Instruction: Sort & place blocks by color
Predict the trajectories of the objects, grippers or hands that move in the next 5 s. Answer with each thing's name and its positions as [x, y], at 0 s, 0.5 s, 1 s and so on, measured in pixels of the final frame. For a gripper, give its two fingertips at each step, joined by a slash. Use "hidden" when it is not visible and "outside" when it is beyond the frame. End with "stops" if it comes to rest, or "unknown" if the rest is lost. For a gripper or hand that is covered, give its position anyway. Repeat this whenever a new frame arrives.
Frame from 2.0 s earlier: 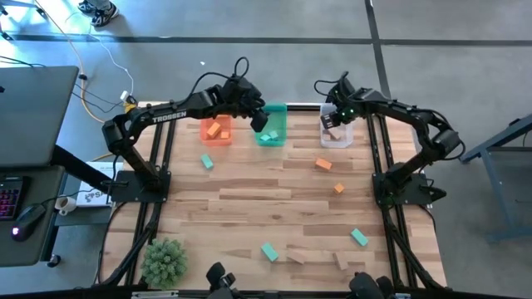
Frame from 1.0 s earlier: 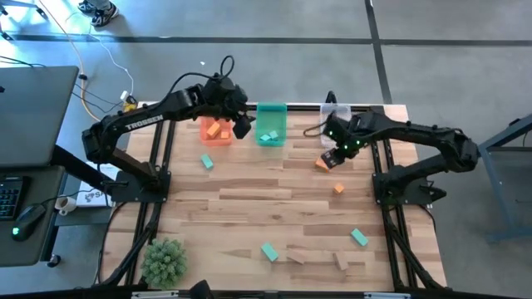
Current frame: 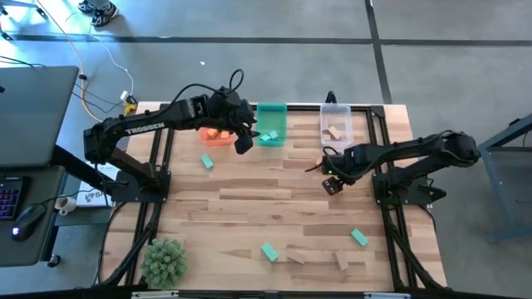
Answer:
orange block: hidden hidden hidden hidden [293, 154] [287, 138] [282, 129] [280, 125] stops
robot's left gripper: [256, 123]/[260, 134] [256, 123]/[260, 134] [256, 123]/[260, 134] [257, 127]/[261, 137] [257, 130]/[262, 136] [267, 128]/[270, 129] [272, 121]/[273, 120] [278, 123]/[278, 122] [285, 124]/[284, 123] [284, 124]/[284, 124] [280, 123]/[281, 123]
robot's right gripper: [334, 188]/[345, 181] [335, 191]/[344, 186] [334, 190]/[338, 188] [311, 177]/[315, 174] [297, 161]/[299, 157] [286, 142]/[288, 136] [281, 132]/[282, 125] [280, 129]/[281, 122] [280, 129]/[281, 122] [281, 126]/[282, 119] [283, 127]/[288, 108]

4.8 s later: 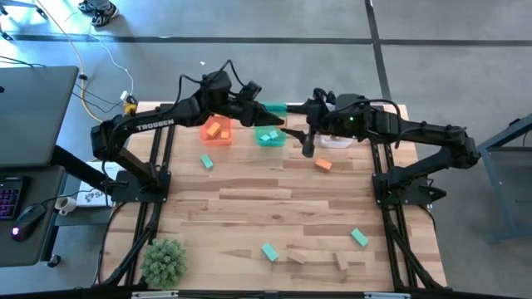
robot's left gripper: [284, 123]/[283, 124] [271, 117]/[273, 118] [231, 107]/[236, 109] [222, 110]/[227, 112] [223, 122]/[228, 125] [219, 123]/[226, 126] [219, 124]/[228, 128] [231, 126]/[240, 131] [229, 129]/[238, 134] [221, 129]/[231, 134] [224, 128]/[233, 134]
robot's right gripper: [282, 127]/[285, 110] [284, 125]/[291, 106] [285, 126]/[291, 107] [286, 128]/[293, 110] [288, 130]/[294, 112] [289, 132]/[295, 114] [291, 134]/[297, 116] [292, 136]/[297, 117] [295, 138]/[299, 120] stops

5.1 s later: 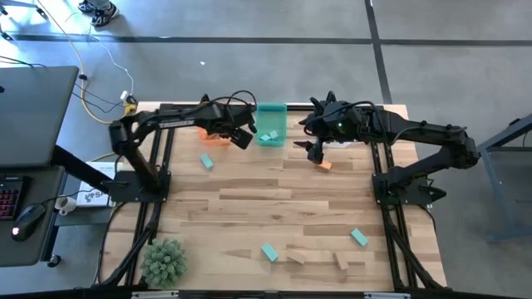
robot's left gripper: [226, 129]/[235, 135] [230, 141]/[237, 149] [225, 161]/[231, 172] [221, 166]/[227, 177] [221, 167]/[227, 178] [220, 166]/[225, 178] [220, 166]/[225, 178] [220, 166]/[225, 178] [220, 160]/[226, 171] [219, 149]/[226, 160] [217, 141]/[225, 150]
robot's right gripper: [294, 143]/[298, 125] [279, 158]/[282, 140] [261, 191]/[265, 171] [260, 222]/[268, 205] [260, 237]/[272, 224] [263, 251]/[275, 238] [265, 258]/[276, 245] [269, 253]/[273, 249] [269, 228]/[272, 224] [273, 190]/[275, 185] [273, 153]/[275, 148]

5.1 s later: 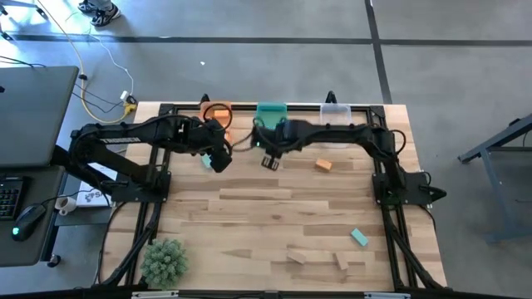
robot's right gripper: [272, 147]/[275, 142] [269, 124]/[272, 120] [273, 120]/[276, 116] [271, 131]/[274, 128] [271, 134]/[276, 127] [272, 139]/[278, 132] [286, 167]/[291, 157] [303, 182]/[307, 172] [312, 194]/[317, 183] [346, 202]/[356, 195] [350, 220]/[364, 214]

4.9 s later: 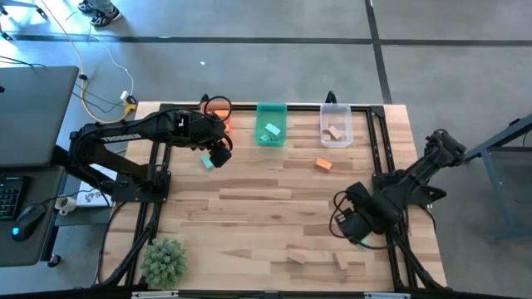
robot's right gripper: [351, 215]/[364, 209] [348, 235]/[362, 230] [340, 254]/[354, 249] [335, 264]/[349, 259] [335, 264]/[348, 261] [338, 263]/[343, 261] [322, 256]/[327, 254] [314, 223]/[319, 220] [321, 175]/[325, 172] [327, 137]/[332, 134] [333, 120]/[337, 118]

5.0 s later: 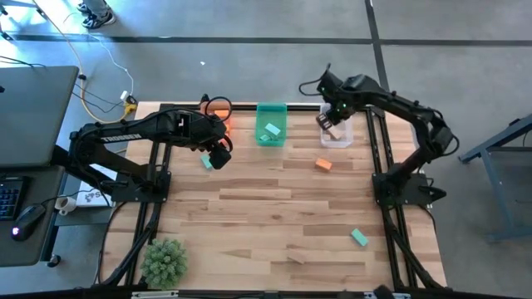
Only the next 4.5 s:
robot's left gripper: [217, 138]/[225, 147] [217, 138]/[225, 147] [217, 138]/[225, 146] [216, 140]/[226, 145] [217, 143]/[227, 146] [217, 142]/[227, 146] [216, 147]/[226, 150] [204, 159]/[216, 157] [201, 160]/[211, 155] [200, 159]/[209, 153]
robot's right gripper: [333, 120]/[337, 118] [333, 123]/[337, 121] [333, 124]/[337, 121] [334, 123]/[339, 119] [333, 123]/[338, 119] [330, 127]/[337, 121] [320, 116]/[328, 110] [310, 87]/[317, 79] [310, 83]/[316, 75] [309, 83]/[315, 74]

